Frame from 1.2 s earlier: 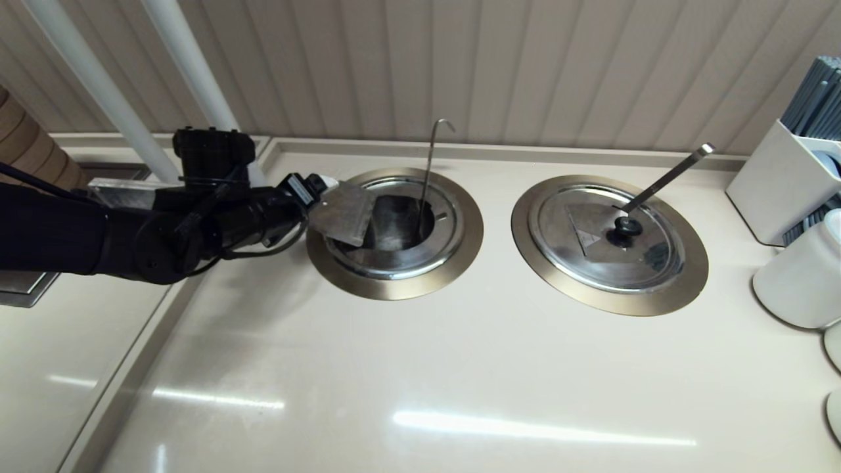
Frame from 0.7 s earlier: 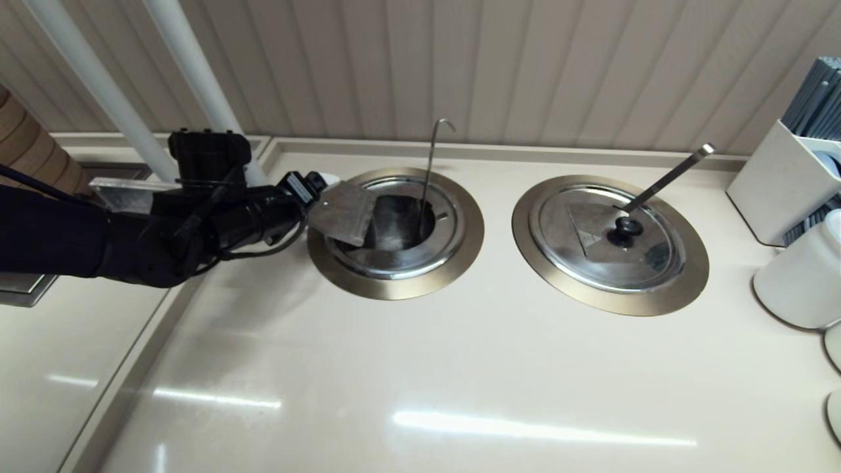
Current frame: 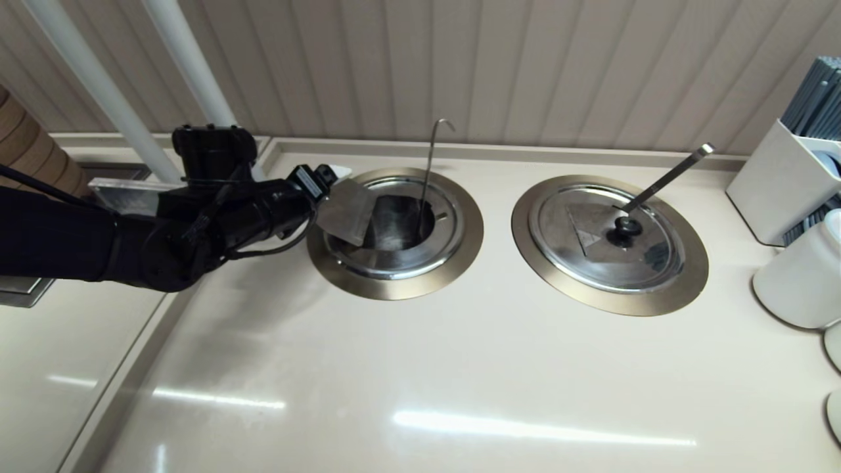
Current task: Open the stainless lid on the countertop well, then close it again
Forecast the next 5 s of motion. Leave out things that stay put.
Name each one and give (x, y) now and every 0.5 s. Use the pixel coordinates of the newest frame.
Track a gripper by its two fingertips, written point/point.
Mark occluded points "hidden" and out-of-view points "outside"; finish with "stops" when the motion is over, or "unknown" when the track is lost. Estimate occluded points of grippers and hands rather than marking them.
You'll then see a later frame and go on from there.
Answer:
stainless hinged lid with black knob: (344, 210) (353, 205) (367, 205) (391, 218) (399, 222) stops
robot's left gripper: (308, 214)/(343, 176) (326, 206)/(362, 168) (348, 208)/(387, 170) (364, 221)/(406, 185) (366, 220)/(409, 185) (348, 206)/(400, 186) (299, 223)/(339, 222) (141, 285)/(144, 285) outside outside outside

